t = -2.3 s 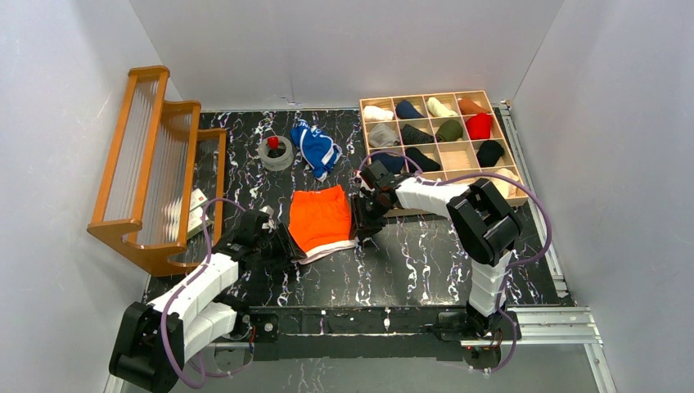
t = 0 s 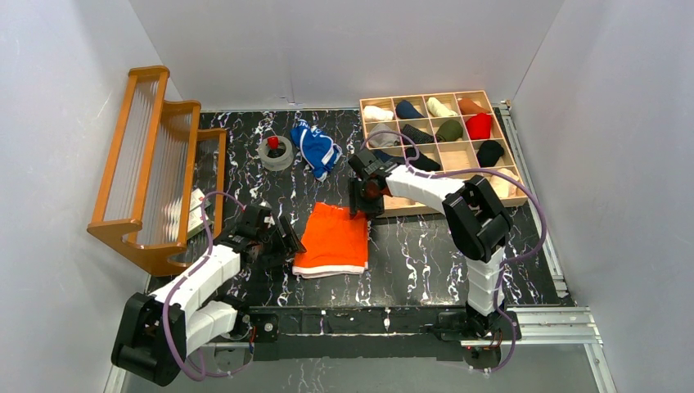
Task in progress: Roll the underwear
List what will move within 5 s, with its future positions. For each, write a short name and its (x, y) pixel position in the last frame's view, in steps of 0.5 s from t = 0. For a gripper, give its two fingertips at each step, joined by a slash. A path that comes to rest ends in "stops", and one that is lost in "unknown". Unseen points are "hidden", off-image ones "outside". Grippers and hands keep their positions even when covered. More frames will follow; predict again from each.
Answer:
robot's left gripper: (287, 260)/(305, 251) (296, 261)/(306, 255) (296, 262)/(302, 258) (291, 261)/(304, 253) (289, 253)/(304, 245) (279, 249)/(295, 240) (268, 235)/(285, 226) (300, 219)/(309, 215) (291, 225)/(296, 223) (281, 226)/(287, 224) (289, 214)/(297, 212)
robot's right gripper: (351, 217)/(367, 217) (355, 213)/(355, 213) (352, 199)/(353, 198) (348, 196)/(361, 194) (339, 196)/(343, 196) (310, 208)/(313, 207) (302, 217)/(306, 215) (336, 224)/(339, 224) (349, 234)/(353, 234) (348, 235)/(353, 235) (317, 193)/(322, 193)

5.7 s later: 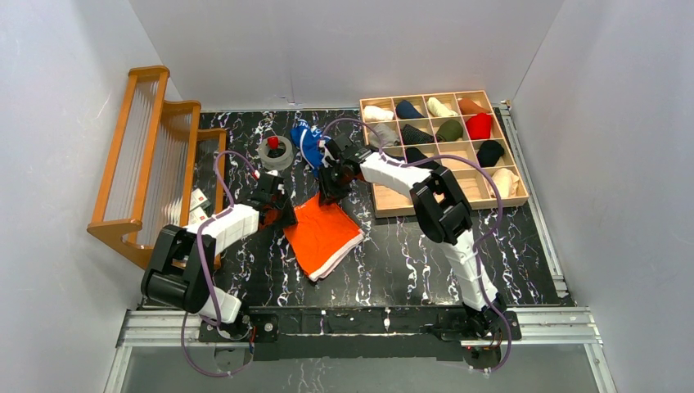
orange underwear with white waistband: (322, 236) (322, 235) (323, 235) (323, 235) (322, 234) (322, 233) (319, 234) (315, 235) (311, 239) (306, 244) (305, 245)
robot's left gripper: (288, 224)/(295, 222) (285, 214)/(302, 209) (285, 236)/(302, 229) (285, 236)/(302, 228) (282, 241)/(299, 233) (274, 238)/(291, 229) (268, 238)/(284, 228) (274, 235)/(283, 228) (275, 236)/(281, 231) (278, 235)/(281, 233) (271, 240)/(276, 236)
robot's right gripper: (319, 203)/(327, 202) (335, 200)/(349, 198) (333, 214)/(348, 212) (331, 212)/(340, 210) (332, 212)/(332, 212) (335, 209)/(335, 209) (328, 208)/(328, 208) (313, 208)/(313, 208) (306, 224)/(306, 224) (293, 230)/(293, 230) (289, 236)/(289, 236)

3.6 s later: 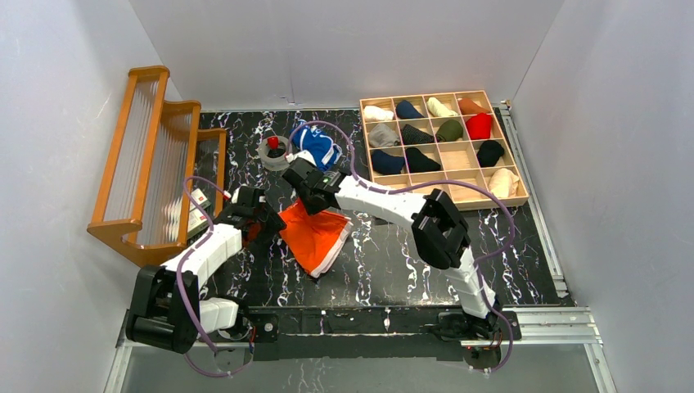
orange underwear with white waistband: (314, 236) (310, 240) (306, 244) (304, 245) stops
robot's left gripper: (273, 234)/(283, 227) (276, 235)/(281, 231) (278, 235)/(281, 233) (274, 240)/(277, 236) (260, 237)/(273, 222) (273, 236)/(281, 223) (276, 232)/(282, 221) (281, 225)/(281, 225) stops
robot's right gripper: (314, 207)/(314, 207) (306, 224)/(306, 224) (293, 230)/(293, 230) (289, 236)/(289, 236) (289, 239)/(290, 239) (289, 239)/(290, 239) (289, 239)/(290, 239) (283, 240)/(295, 237) (309, 222)/(330, 211) (316, 234)/(326, 217) (316, 235)/(319, 221)

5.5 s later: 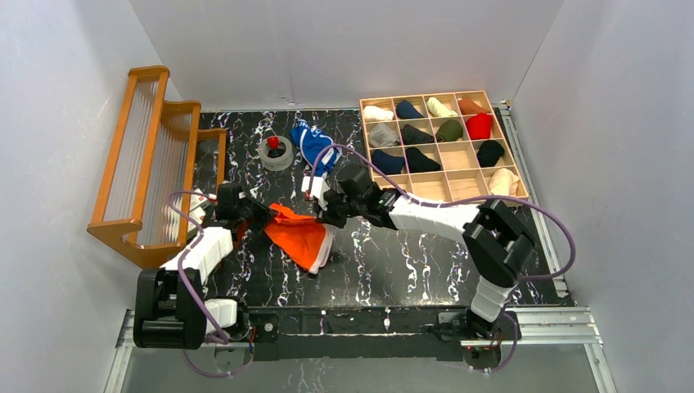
orange underwear with white waistband: (299, 237) (296, 235) (292, 234) (289, 233) (296, 239) (302, 245) (309, 251) stops
robot's left gripper: (277, 213)/(277, 213) (273, 210)/(273, 210) (269, 214)/(269, 214) (265, 221)/(265, 221) (269, 228)/(271, 225) (265, 227)/(272, 218) (278, 216)/(286, 209) (294, 223)/(300, 219) (291, 241)/(293, 239) (285, 244)/(292, 240) (288, 228)/(296, 223)
robot's right gripper: (316, 220)/(316, 220) (307, 243)/(308, 242) (302, 252)/(302, 252) (302, 258)/(302, 258) (327, 266)/(327, 266) (326, 277)/(326, 263) (312, 268)/(323, 238) (322, 236)/(329, 235) (329, 247)/(333, 246) (325, 238)/(331, 237) (326, 260)/(331, 258)

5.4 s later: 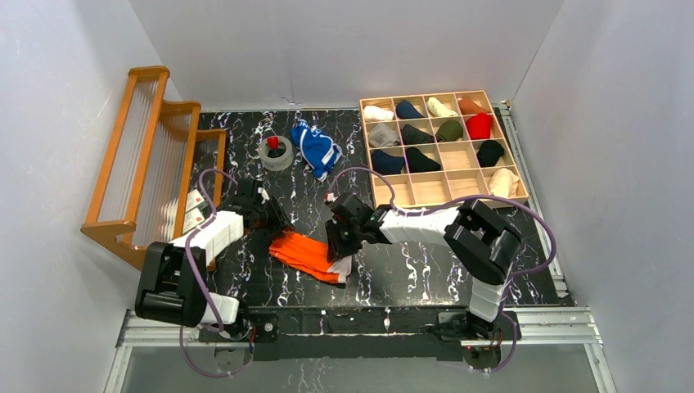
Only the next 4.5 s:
orange underwear with white waistband: (309, 256) (314, 252) (319, 248) (317, 244) (316, 240) (317, 241) stops
robot's left gripper: (286, 234)/(294, 230) (278, 248)/(286, 242) (284, 221)/(298, 214) (289, 237)/(303, 230) (297, 251)/(310, 244) (308, 260)/(321, 253) (298, 262)/(312, 253) (297, 263)/(311, 254) (292, 265)/(313, 253) (290, 262)/(311, 249)
robot's right gripper: (329, 259)/(334, 258) (335, 239)/(343, 235) (331, 250)/(351, 245) (332, 255)/(355, 255) (323, 225)/(345, 225) (321, 216)/(344, 212) (328, 218)/(335, 218) (324, 208)/(328, 209) (322, 207)/(332, 208) (333, 199)/(352, 198)

